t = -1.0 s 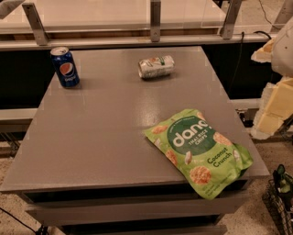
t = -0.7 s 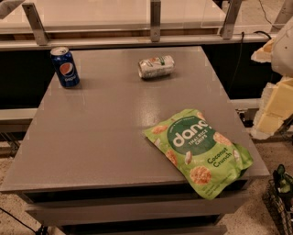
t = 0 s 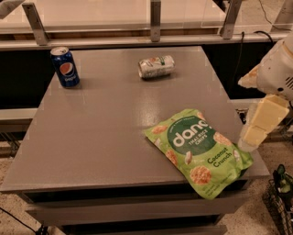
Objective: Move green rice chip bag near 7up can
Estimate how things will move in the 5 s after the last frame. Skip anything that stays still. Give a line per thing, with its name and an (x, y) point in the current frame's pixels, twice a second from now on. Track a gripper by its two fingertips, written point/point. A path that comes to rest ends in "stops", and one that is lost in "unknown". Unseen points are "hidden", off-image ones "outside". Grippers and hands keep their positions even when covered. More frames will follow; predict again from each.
green rice chip bag: (199, 152) (199, 152) (199, 152) (197, 153) (190, 155) (184, 157) (186, 155) (192, 150) (201, 137) (202, 123) (200, 109)
robot gripper with yellow fingers: (244, 147)/(240, 83) (237, 167)/(235, 100) (229, 186)/(229, 117) (221, 198)/(223, 129) (214, 193)/(215, 133) (206, 188)/(207, 137) (206, 180)/(207, 136) (209, 170)/(212, 134) (214, 152)/(218, 123) (211, 130)/(217, 111) (207, 113)/(214, 98)

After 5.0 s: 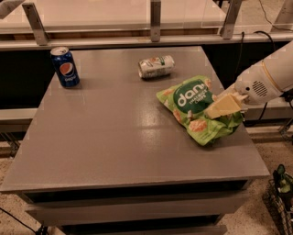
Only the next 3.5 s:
green rice chip bag: (200, 109) (197, 101) (192, 96) (187, 98) (182, 100) (181, 105) stops
robot gripper with yellow fingers: (207, 113)/(214, 98) (204, 106)/(212, 91) (200, 101)/(208, 87) (195, 103)/(203, 89) (190, 105)/(199, 90) (188, 110)/(201, 90) (194, 113)/(211, 85) (201, 114)/(220, 80)

